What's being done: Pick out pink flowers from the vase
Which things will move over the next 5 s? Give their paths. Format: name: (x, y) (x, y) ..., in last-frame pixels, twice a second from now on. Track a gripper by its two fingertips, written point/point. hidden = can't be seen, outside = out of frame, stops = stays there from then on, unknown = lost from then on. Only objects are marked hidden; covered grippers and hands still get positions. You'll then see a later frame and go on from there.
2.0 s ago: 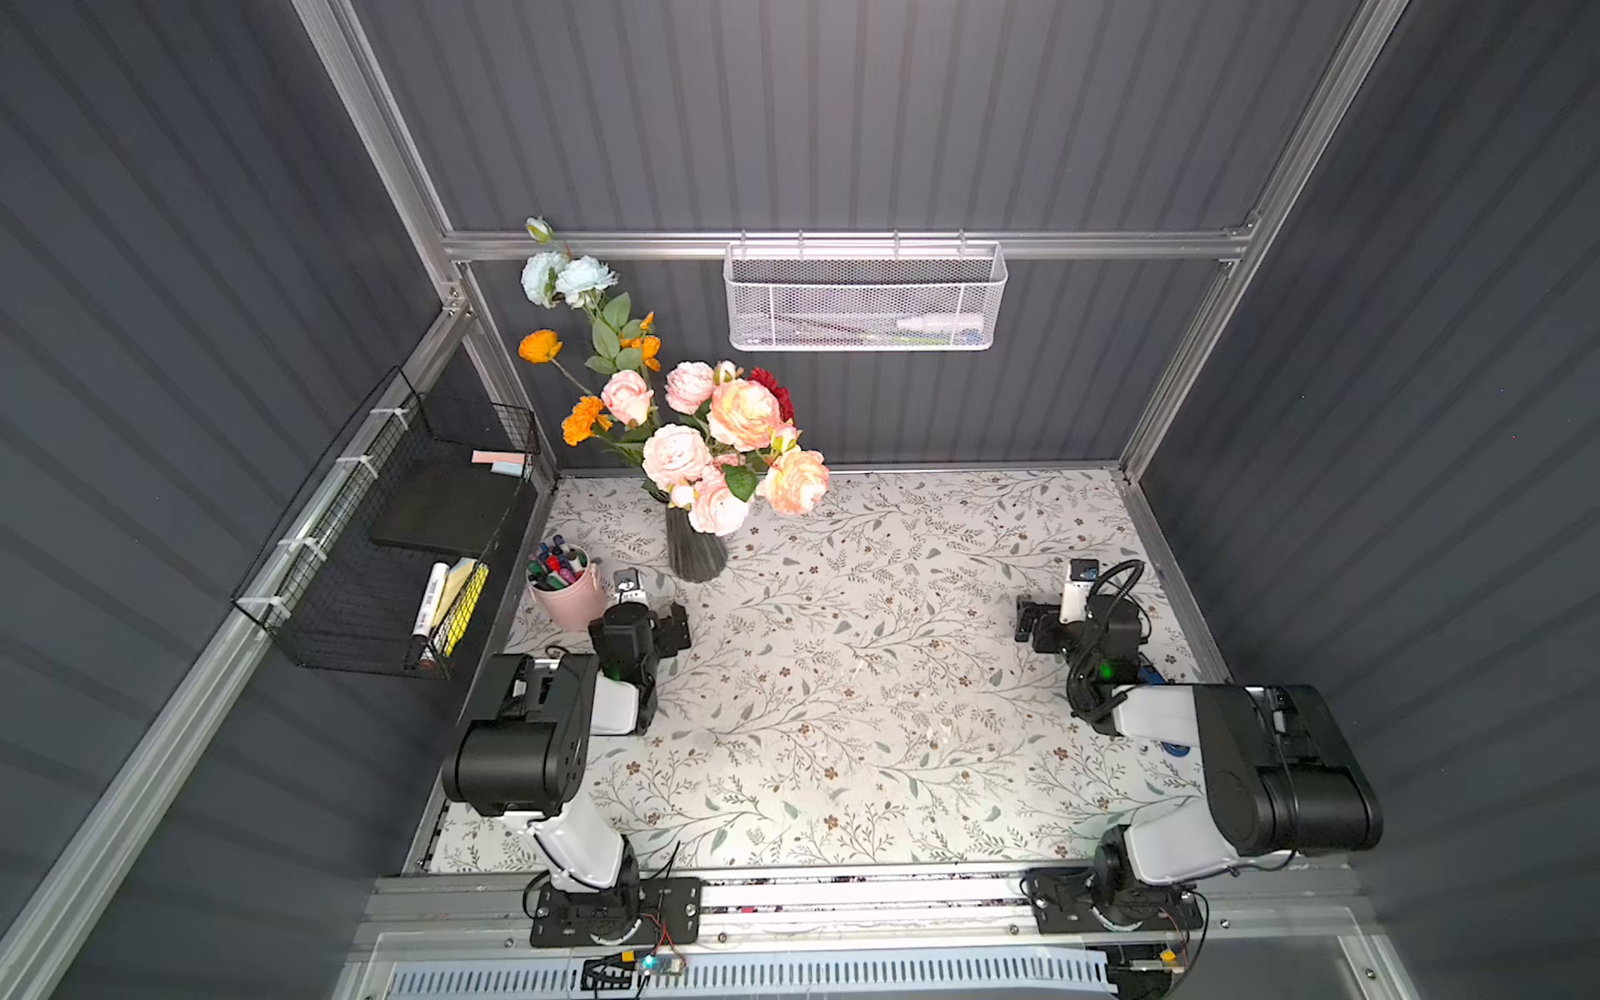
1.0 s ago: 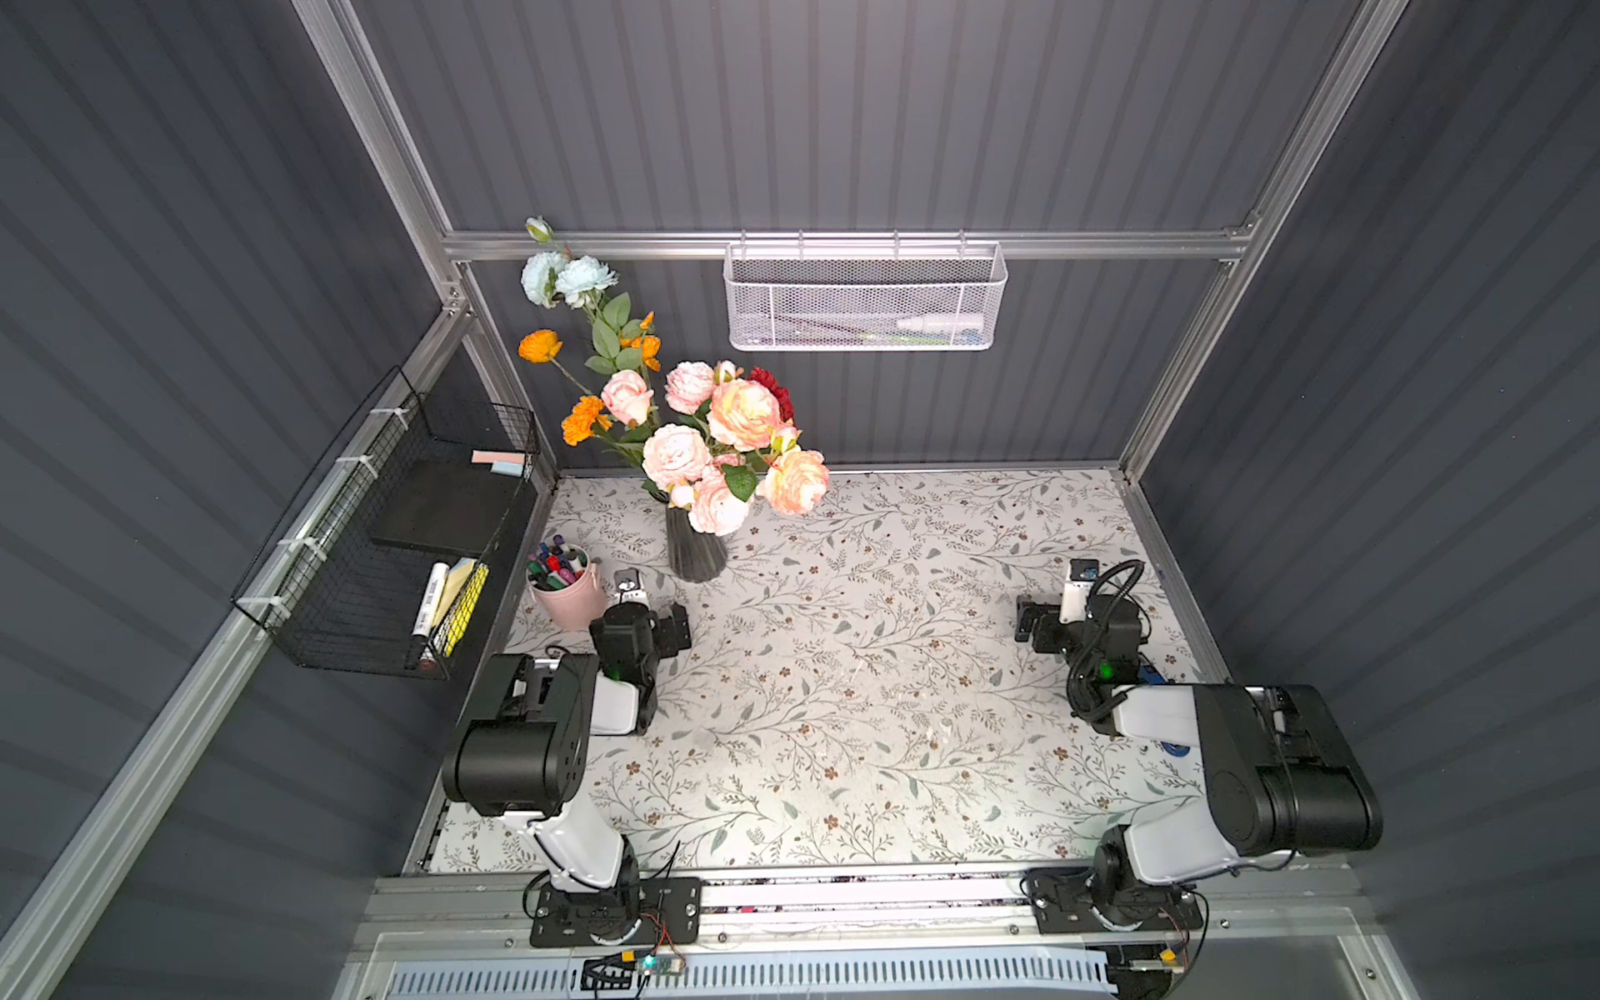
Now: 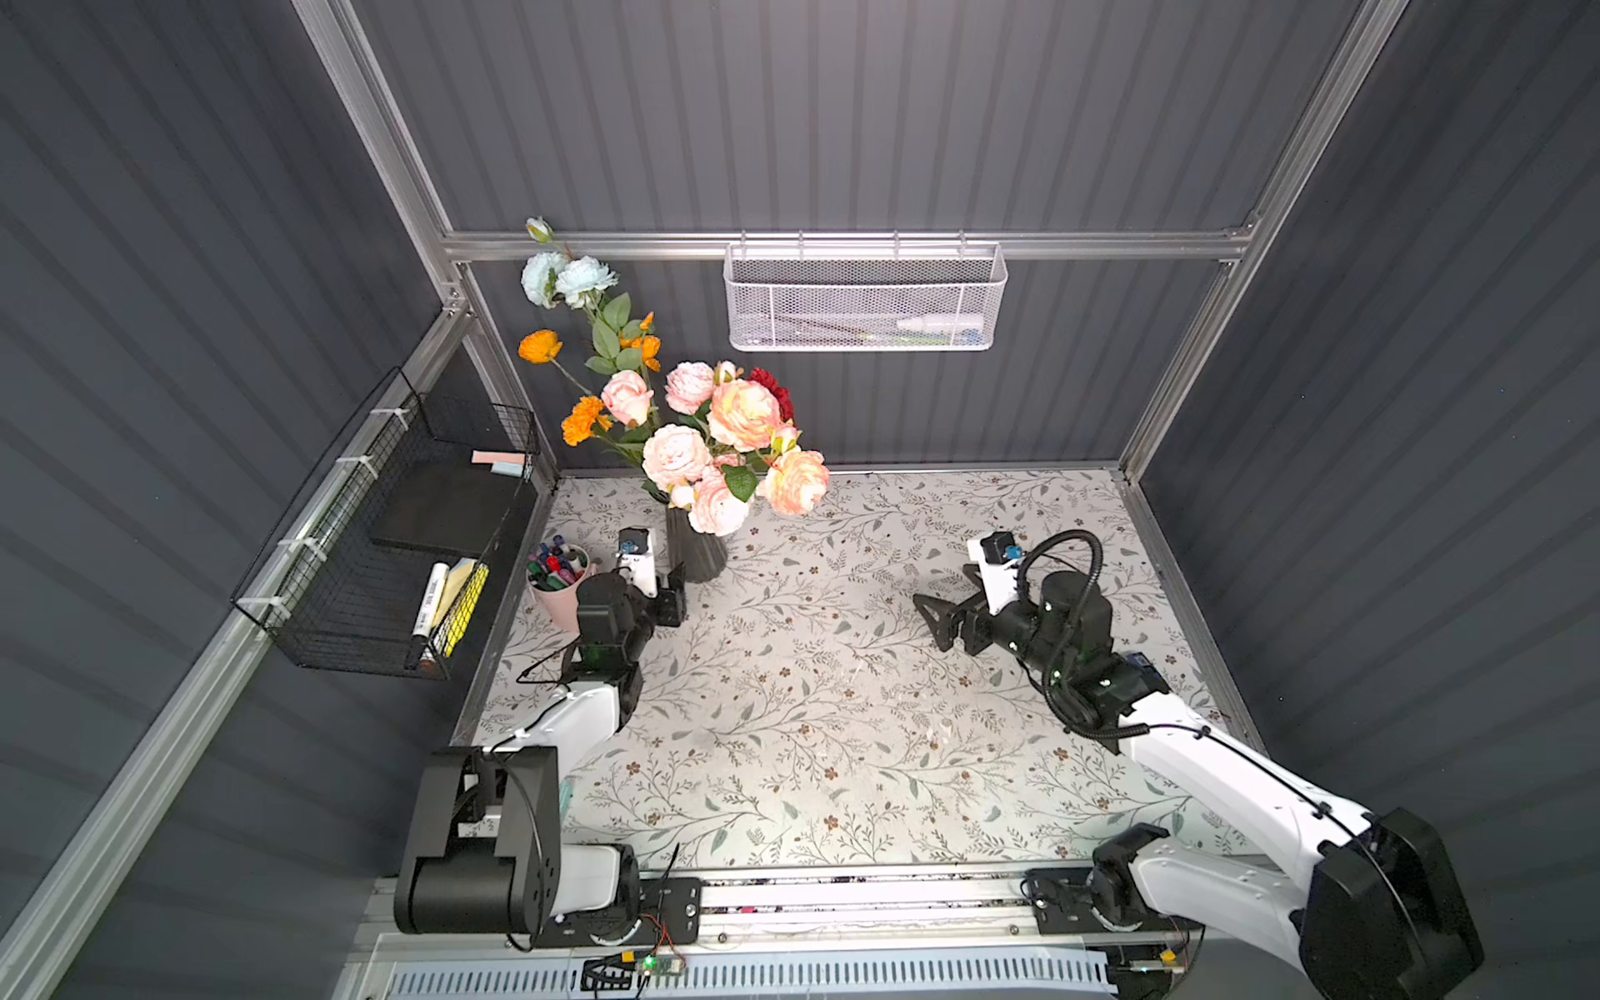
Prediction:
pale pink peony stem: (692, 485) (692, 485) (692, 485) (692, 485) (692, 483) (685, 470) (679, 458) (673, 440) (653, 401) (620, 369) (582, 344)
pink rose stem: (648, 440) (648, 440) (648, 440) (648, 440) (647, 439) (645, 433) (644, 426) (639, 420) (631, 422) (639, 444) (654, 497)
robot's left gripper: (649, 555)/(683, 560) (683, 523)/(700, 532) (665, 500)/(681, 507) (669, 486)/(685, 494) (675, 487)/(683, 491) (676, 486)/(680, 488) (674, 473)/(679, 476) (668, 454)/(673, 457) (657, 421)/(661, 423) (636, 401)/(641, 403) (616, 409)/(620, 412)
robot's right gripper: (915, 596)/(963, 567) (836, 631)/(873, 585) (816, 630)/(851, 580) (808, 623)/(843, 572) (806, 618)/(841, 567) (804, 617)/(839, 567) (799, 601)/(836, 552) (795, 589)/(834, 540) (793, 582)/(832, 533) (802, 581)/(841, 529) (814, 592)/(852, 539)

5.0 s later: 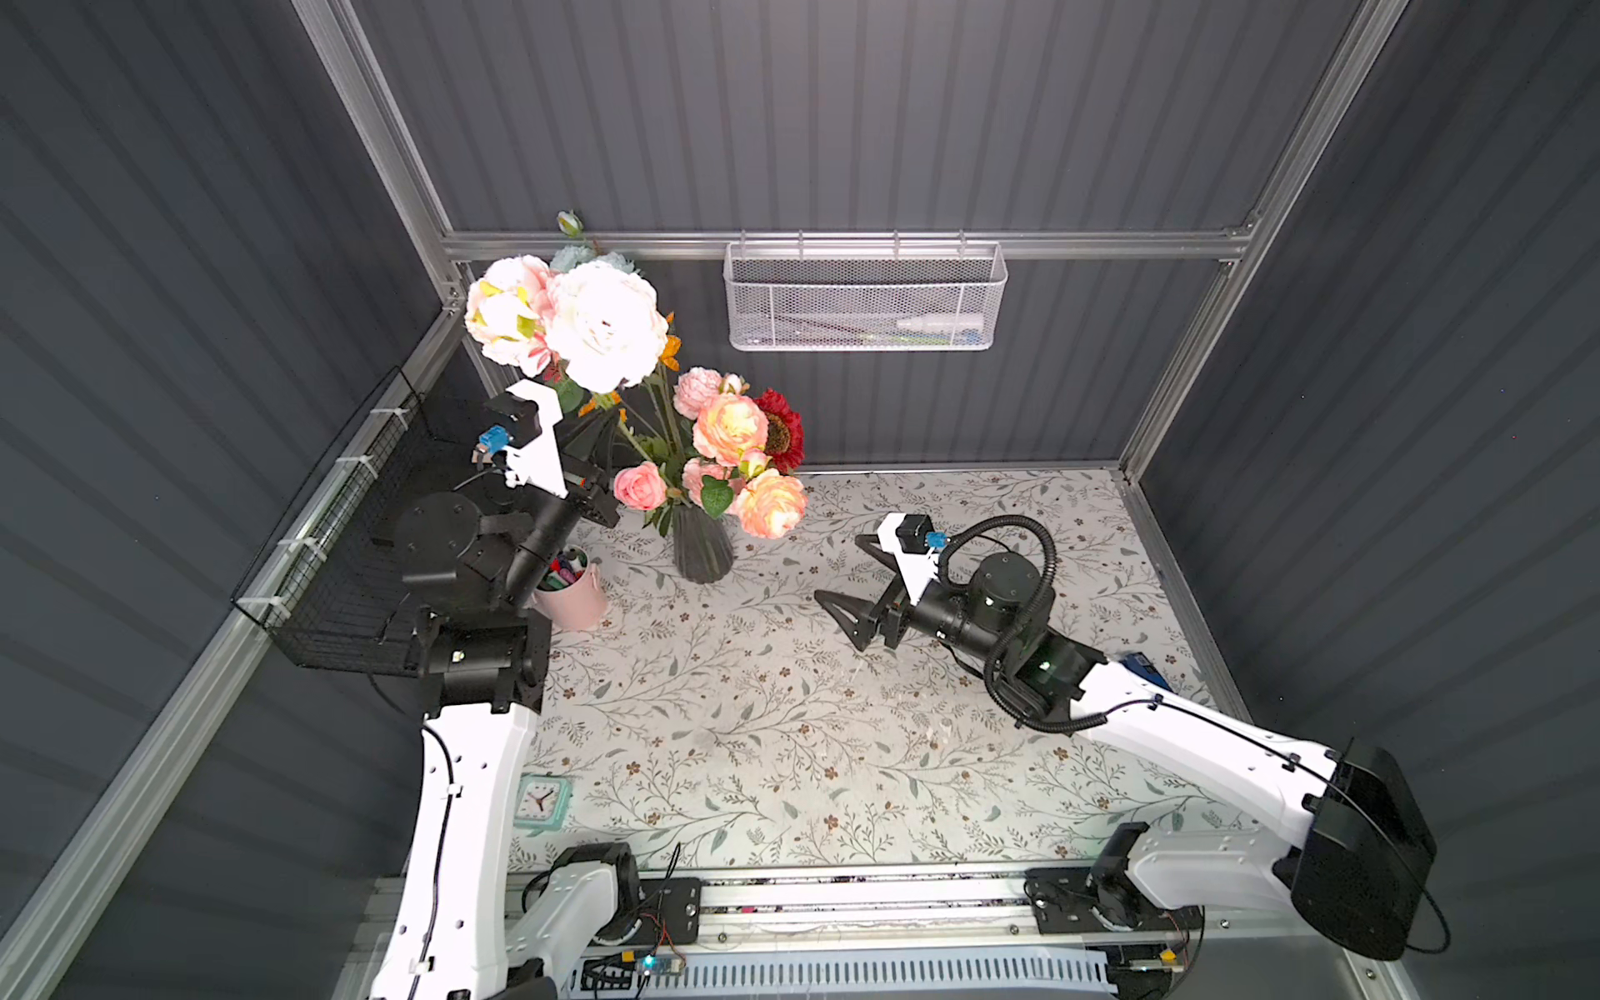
pale pink peony stem: (580, 343) (623, 407) (674, 498) (700, 550) (710, 570) (725, 562) (753, 546) (833, 515) (951, 473) (948, 535) (945, 560)
robot's left gripper: (616, 412)/(621, 414) (660, 497)/(664, 500) (700, 583)/(703, 586) (728, 624)/(729, 628) (736, 635)/(738, 639) (737, 637)/(738, 641) (716, 612)/(750, 686) (699, 595)/(743, 661) (693, 574)/(740, 634) (678, 570)/(729, 611) (674, 565)/(725, 602)
robot's right gripper: (815, 593)/(853, 540) (821, 627)/(853, 569) (790, 666)/(814, 604) (746, 657)/(762, 611) (719, 656)/(728, 628) (720, 649)/(721, 645) (729, 648)/(730, 645) (812, 608)/(814, 605) (949, 563)/(952, 562) (949, 603)/(951, 603) (947, 612)/(949, 612)

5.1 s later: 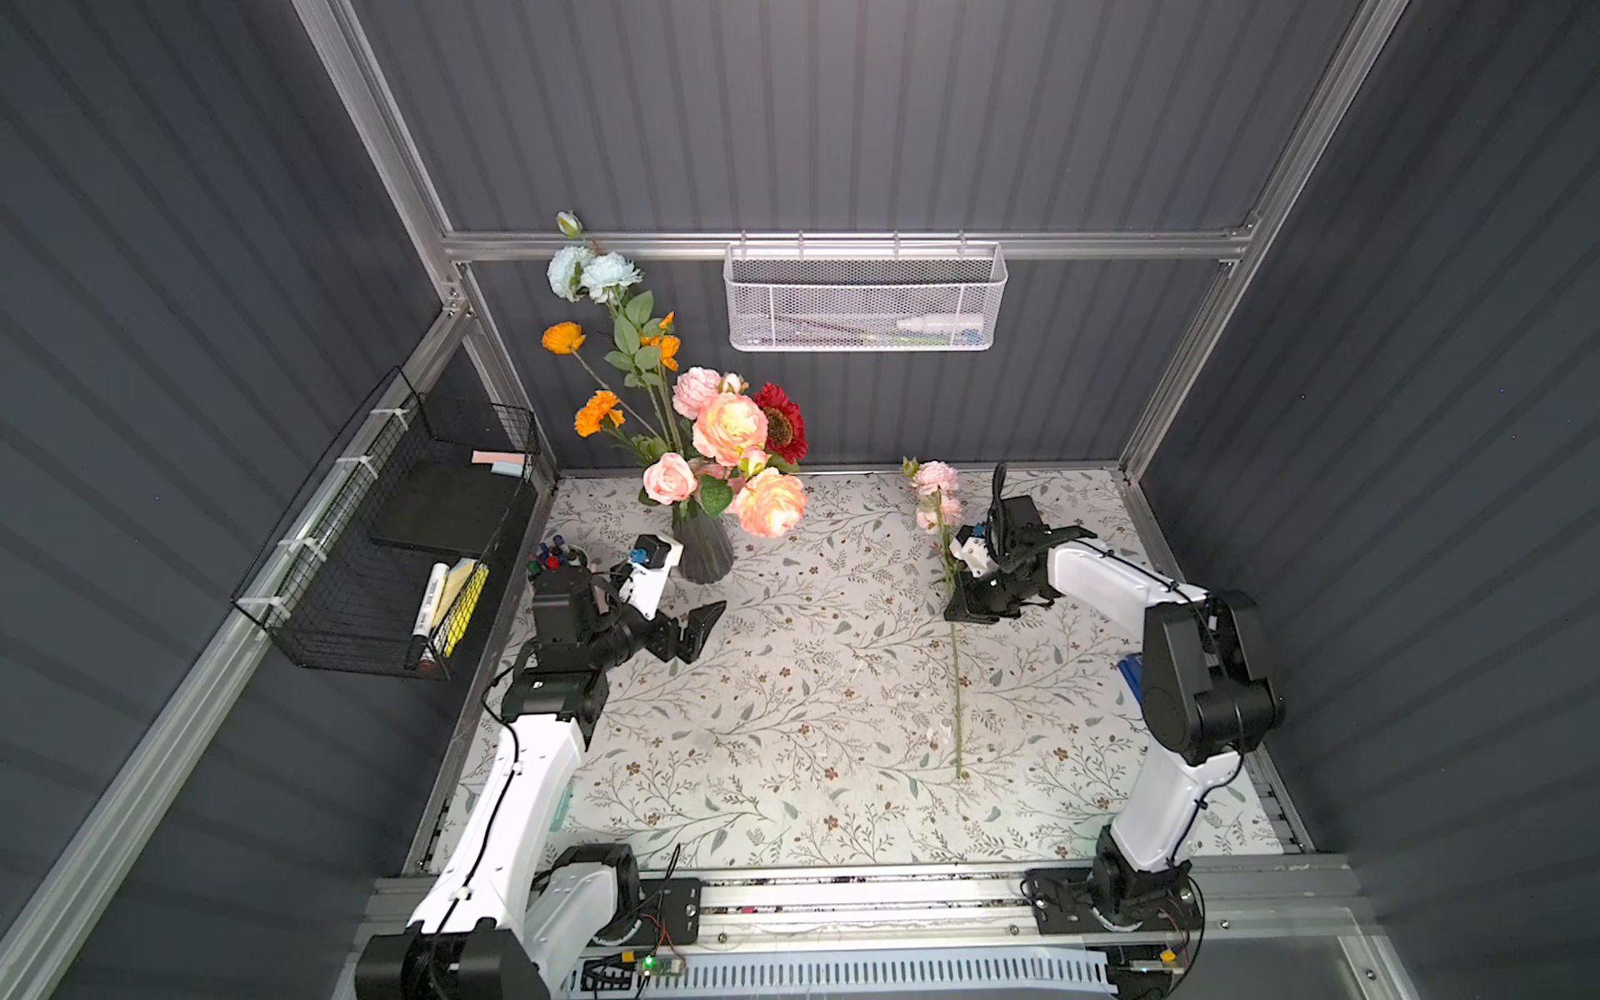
pink rose stem: (675, 492) (675, 492) (675, 492) (675, 492) (675, 492) (675, 492) (675, 492) (675, 492) (673, 489) (665, 472) (648, 428)
robot's left gripper: (674, 564)/(725, 601) (674, 564)/(725, 600) (674, 564)/(725, 600) (671, 560)/(722, 596) (677, 547)/(707, 570) (653, 526)/(680, 543) (660, 486)/(684, 503) (669, 485)/(688, 499) (679, 484)/(686, 490) (678, 474)/(682, 478) (666, 444)/(669, 447)
robot's right gripper: (946, 614)/(948, 614) (948, 631)/(950, 631) (946, 631)/(953, 632) (941, 598)/(968, 598) (878, 620)/(918, 595) (846, 621)/(880, 587) (834, 624)/(867, 587) stops

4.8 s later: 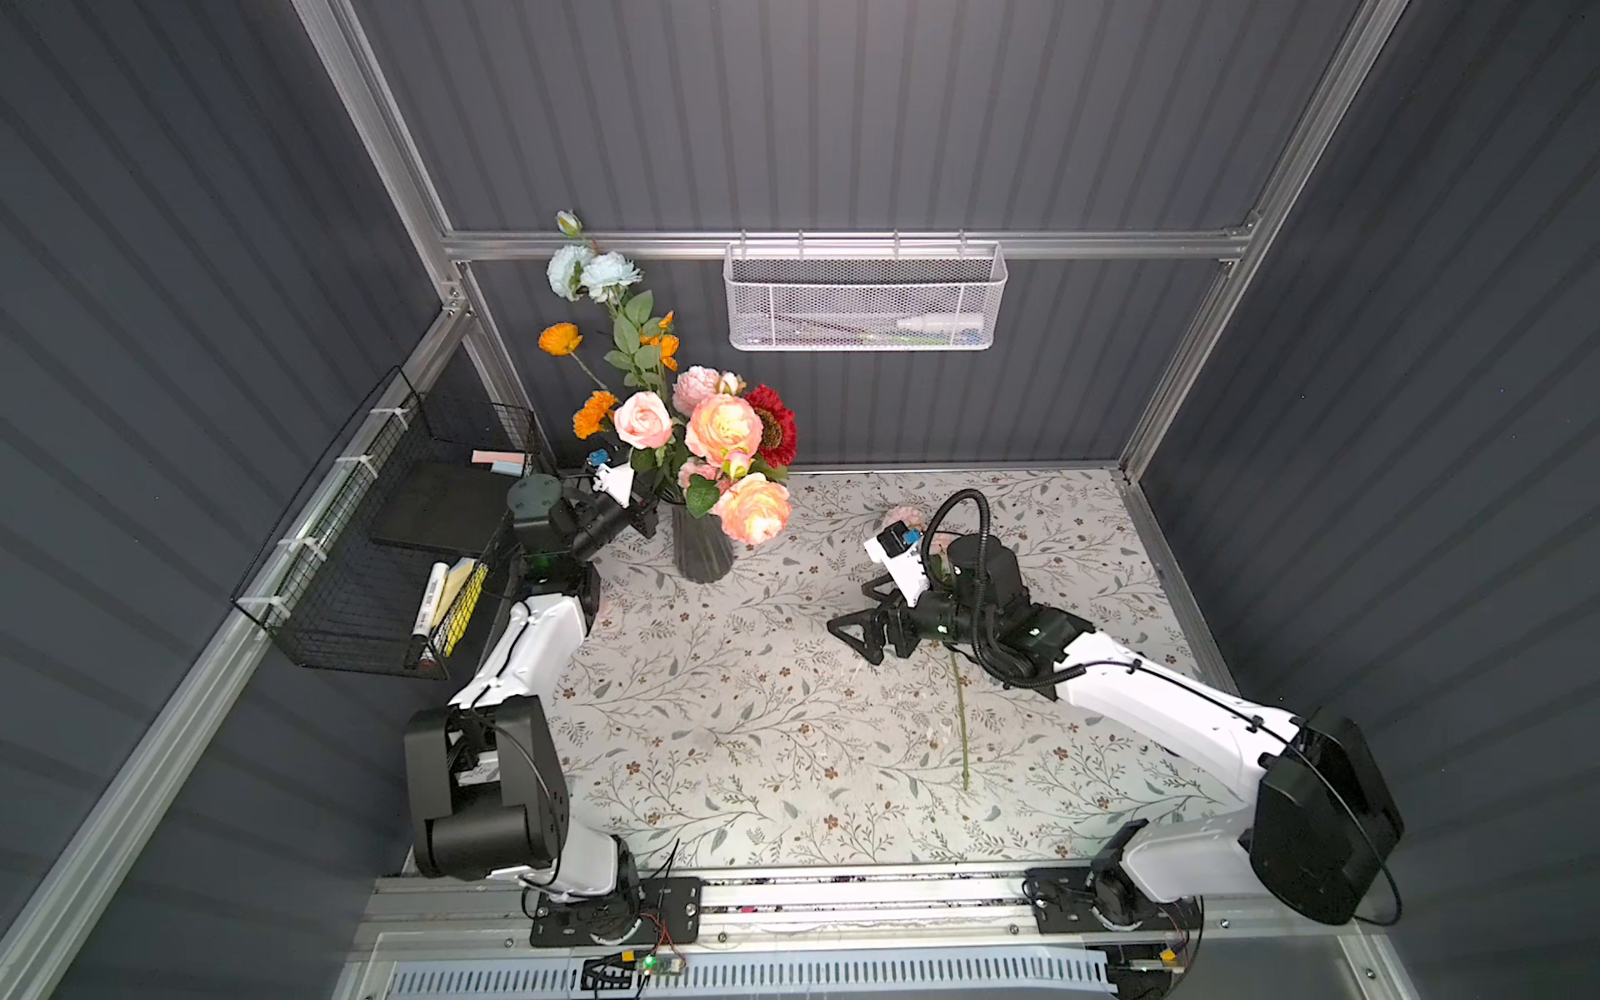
pink rose stem: (657, 452) (635, 392) (597, 355) (510, 308) (568, 438) (678, 507) (795, 530) (823, 547) (818, 550) (888, 517) (958, 484)
robot's left gripper: (672, 456)/(676, 459) (648, 410)/(652, 413) (623, 379)/(628, 382) (572, 363)/(577, 365) (651, 487)/(656, 491) (741, 551)/(744, 557) (823, 585)/(824, 589) (844, 593)/(845, 600) (844, 594)/(845, 596) (835, 556)/(851, 621) (825, 566)/(847, 646)
robot's right gripper: (827, 624)/(860, 588) (829, 623)/(861, 584) (839, 623)/(872, 582) (848, 633)/(880, 591) (848, 641)/(879, 597) (818, 665)/(843, 614) (805, 646)/(824, 597) (801, 639)/(818, 601) (804, 627)/(813, 608) (824, 610)/(824, 609) (933, 567)/(934, 566)

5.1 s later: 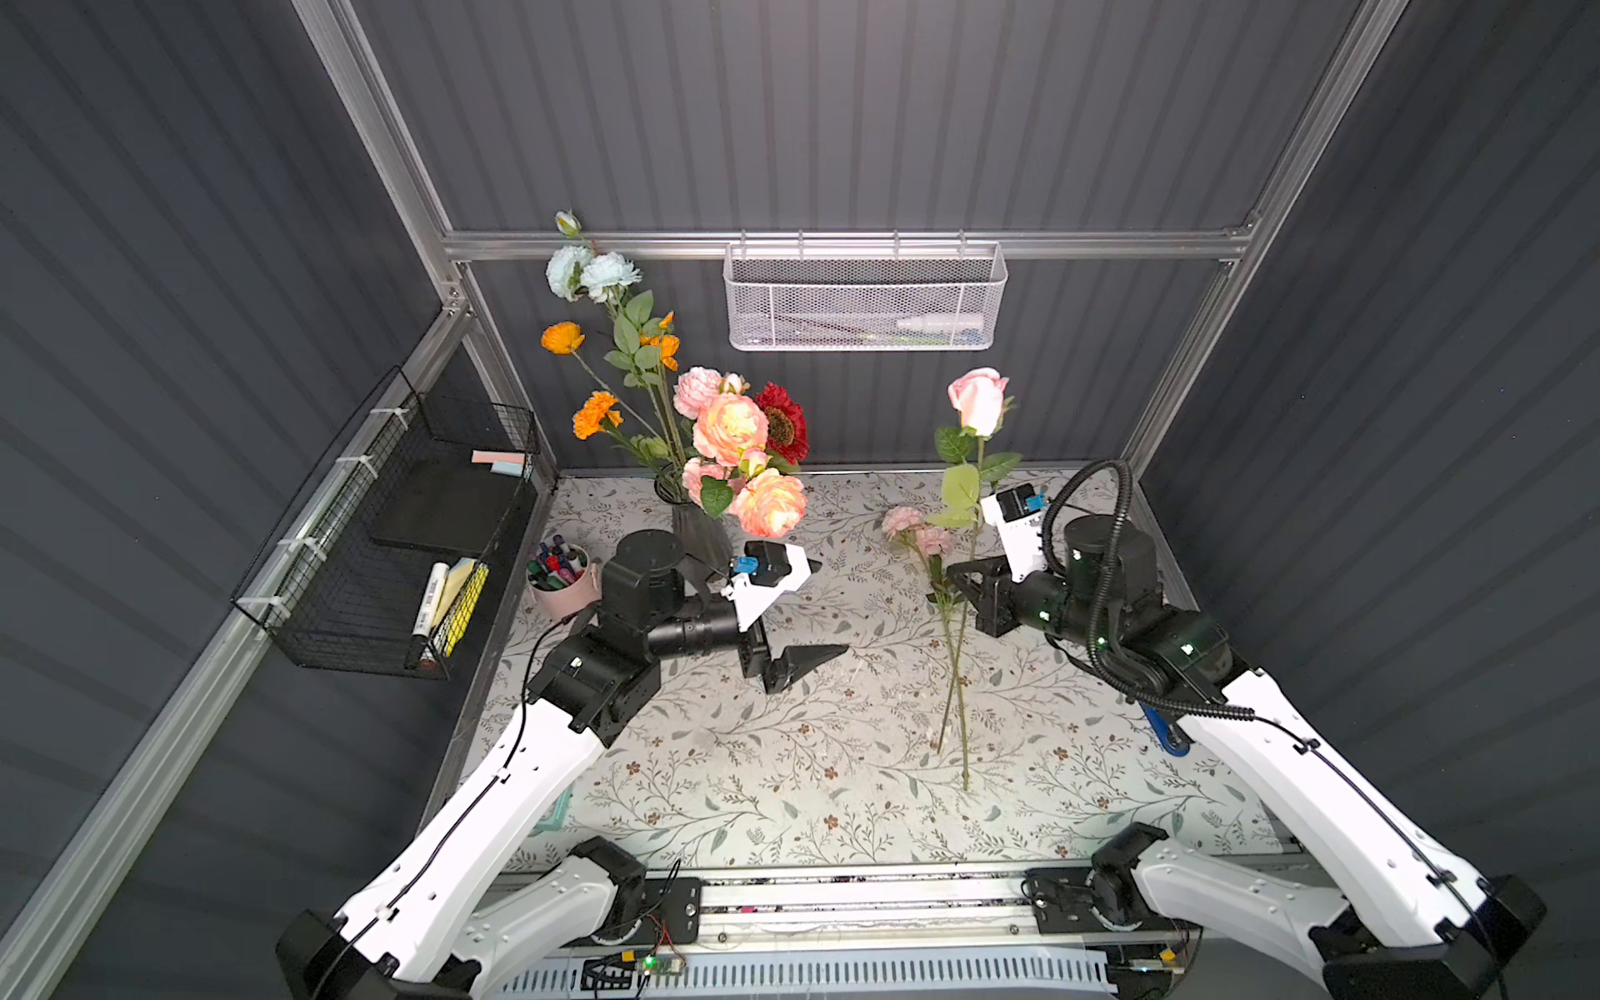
pink rose stem: (970, 482) (978, 535) (947, 566) (940, 579) stops
robot's left gripper: (823, 563)/(847, 642) (828, 566)/(853, 637) (816, 568)/(846, 636) (810, 562)/(843, 627) (808, 561)/(842, 625) (792, 559)/(827, 617) (744, 565)/(784, 612) (651, 544)/(696, 570) (673, 514)/(693, 532) (675, 482)/(687, 496) (683, 476)/(694, 492)
robot's right gripper: (949, 571)/(950, 571) (971, 601)/(972, 601) (951, 612)/(952, 612) (947, 620)/(948, 620) (947, 629)/(959, 630) (947, 587)/(979, 587) (898, 600)/(941, 577) (864, 622)/(899, 590) (847, 617)/(874, 583) stops

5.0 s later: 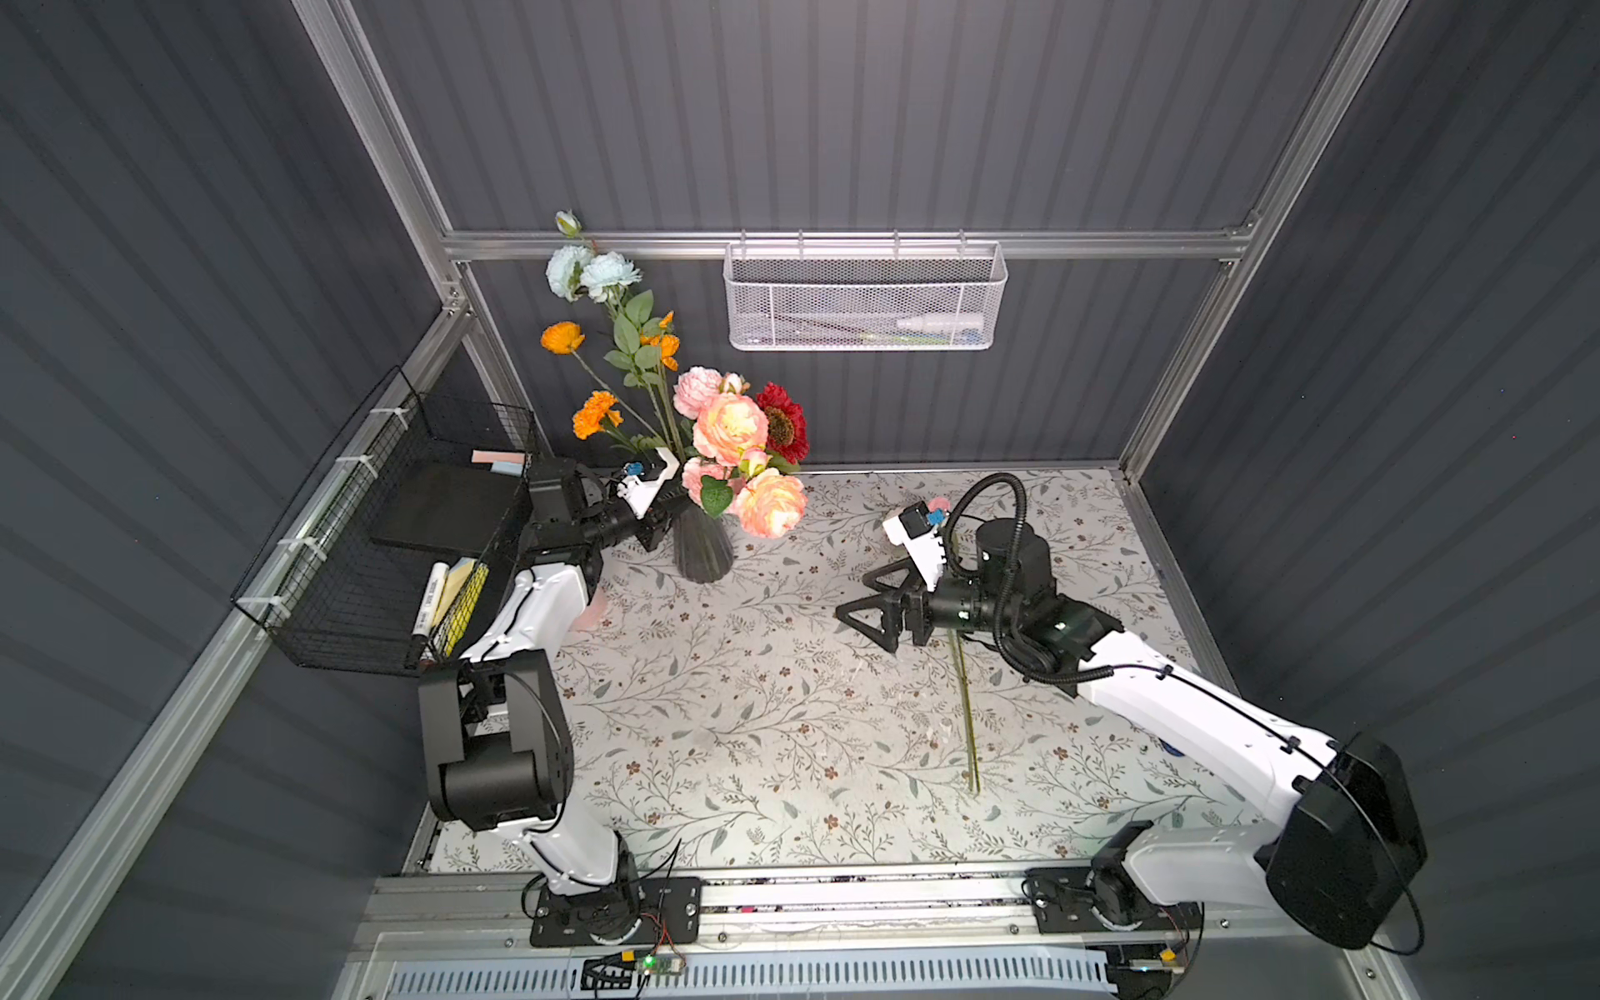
peach-pink peony stem: (740, 475) (736, 453) (745, 459) (740, 436) (732, 407) (717, 370) (665, 272) (606, 204) (601, 212) (667, 294) (872, 382)
robot's left gripper: (683, 476)/(694, 492) (684, 467)/(695, 483) (688, 470)/(697, 484) (696, 479)/(697, 481) (693, 474)/(694, 475) (682, 449)/(682, 450) (654, 384)/(655, 386) (625, 353)/(627, 354) (600, 352)/(601, 353) (716, 482)/(717, 484) (827, 528)/(828, 529)

